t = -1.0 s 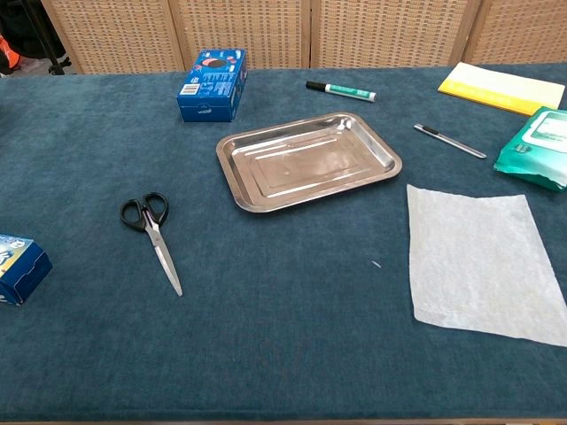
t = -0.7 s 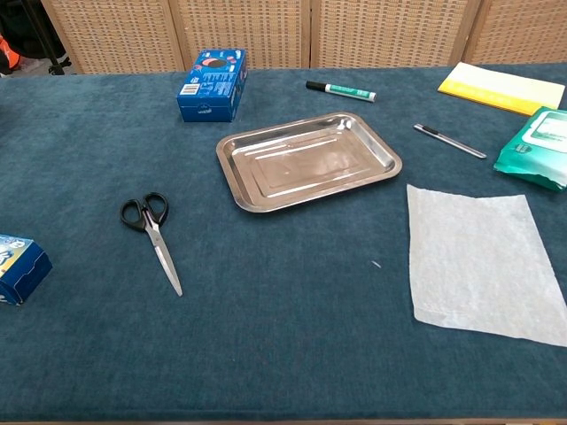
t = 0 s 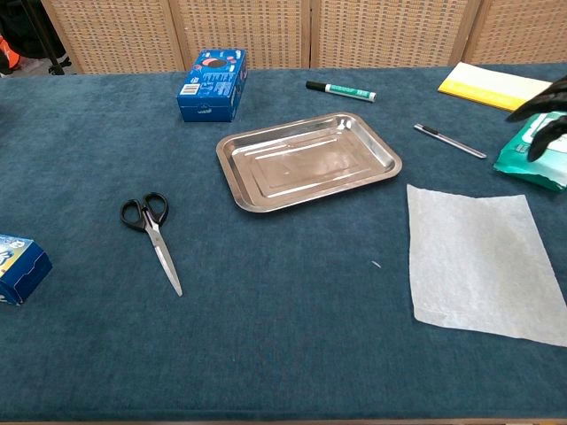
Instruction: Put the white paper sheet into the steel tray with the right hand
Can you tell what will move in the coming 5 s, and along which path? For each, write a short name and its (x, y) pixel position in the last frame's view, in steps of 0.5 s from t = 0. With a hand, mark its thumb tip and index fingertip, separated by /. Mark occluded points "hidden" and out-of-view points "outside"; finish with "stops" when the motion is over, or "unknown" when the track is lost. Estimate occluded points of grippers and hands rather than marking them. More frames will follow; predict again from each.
white paper sheet: (480, 262) (480, 262) (480, 262) (481, 262) (487, 263) (481, 253) (419, 213) (350, 167) (324, 147) (314, 146) (304, 155)
silver and black robot hand: (565, 199)/(531, 159) (501, 240)/(415, 199) (455, 245)/(384, 210) (453, 249)/(403, 225) (449, 245)/(421, 228) (436, 223)/(440, 213) (394, 170)/(400, 160) (339, 122)/(346, 113) (319, 106)/(325, 97) (310, 111)/(315, 101) (296, 119)/(298, 99)

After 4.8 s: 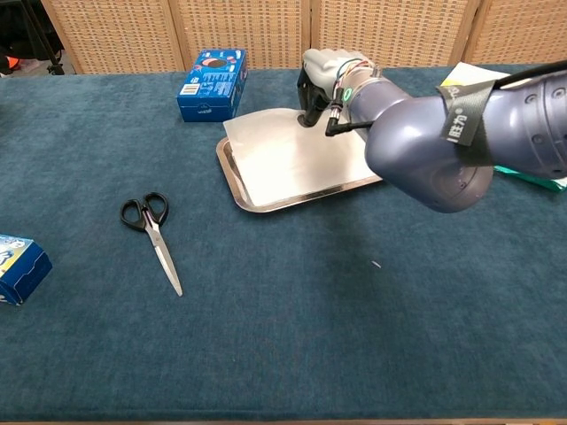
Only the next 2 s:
white paper sheet: (303, 152) (305, 158) (307, 163) stops
silver and black robot hand: (299, 119)/(305, 109) (292, 119)/(289, 83) (285, 120)/(273, 63) (369, 106)/(344, 38) outside

